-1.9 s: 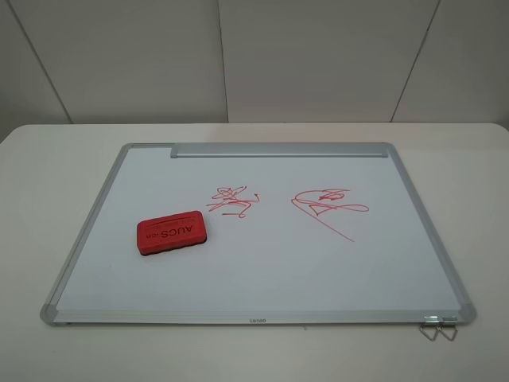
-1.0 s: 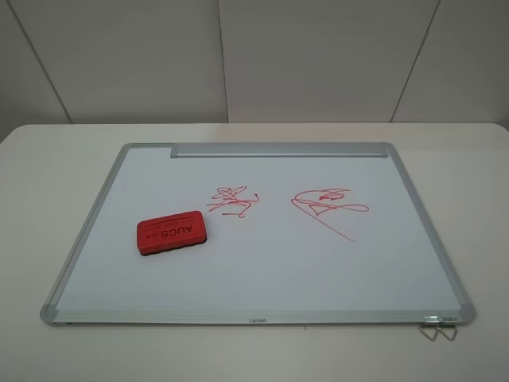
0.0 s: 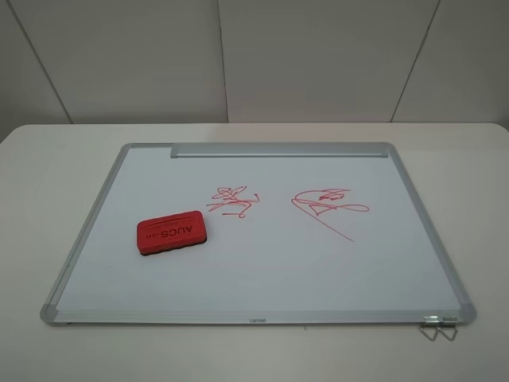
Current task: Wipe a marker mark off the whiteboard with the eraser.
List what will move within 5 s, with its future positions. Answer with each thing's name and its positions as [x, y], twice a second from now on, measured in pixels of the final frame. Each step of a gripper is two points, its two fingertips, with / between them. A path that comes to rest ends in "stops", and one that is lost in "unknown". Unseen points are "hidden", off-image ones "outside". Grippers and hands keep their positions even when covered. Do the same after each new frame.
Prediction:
black robot gripper: outside outside [105, 197]/[96, 157] [148, 220]/[149, 177] [168, 232]/[165, 192] [170, 238]/[168, 204] [171, 245]/[169, 213] [169, 251]/[168, 216] stops

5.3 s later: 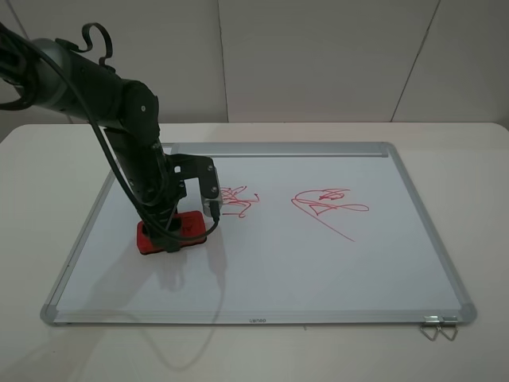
red whiteboard eraser: [172, 232] [172, 229] [173, 197] [176, 184] [191, 185] [198, 189] [202, 192] [213, 193] [248, 206] [242, 209] [213, 197]
black robot gripper: [173, 251]/[168, 217] [174, 246]/[167, 214] [184, 211]/[163, 186] [193, 188]/[158, 181] [209, 187]/[173, 184] [216, 190]/[181, 188] [220, 194]/[185, 191] [232, 196]/[196, 192] [267, 210]/[231, 202] [261, 213]/[225, 205] [230, 202]/[195, 193]

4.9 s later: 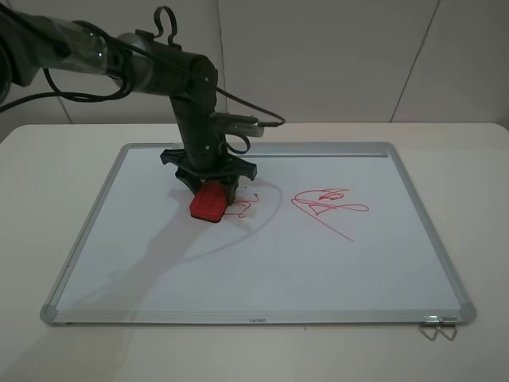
red whiteboard eraser: [214, 197] [209, 195] [235, 205] [236, 204] [208, 191] [211, 192] [242, 204] [251, 213] [242, 223] [240, 218] [245, 198]
black robot gripper: [231, 202]/[196, 194] [226, 200]/[192, 191] [253, 211]/[219, 197] [254, 210]/[219, 197] [226, 196]/[191, 187] [229, 197]/[195, 186] [258, 211]/[226, 196] [269, 221]/[235, 205] [260, 230]/[225, 215] [258, 225]/[223, 210] [263, 203]/[228, 191]

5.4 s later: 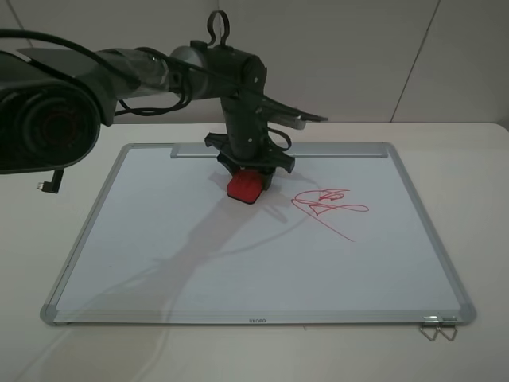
red whiteboard eraser: [250, 181] [230, 193] [186, 204] [138, 228] [141, 233] stops
black robot gripper: [267, 186]/[233, 176] [247, 200]/[213, 187] [204, 210]/[169, 197] [160, 232]/[117, 225] [162, 237]/[121, 232] [171, 220]/[121, 218] [131, 162]/[83, 159] [57, 127]/[11, 131] outside outside outside

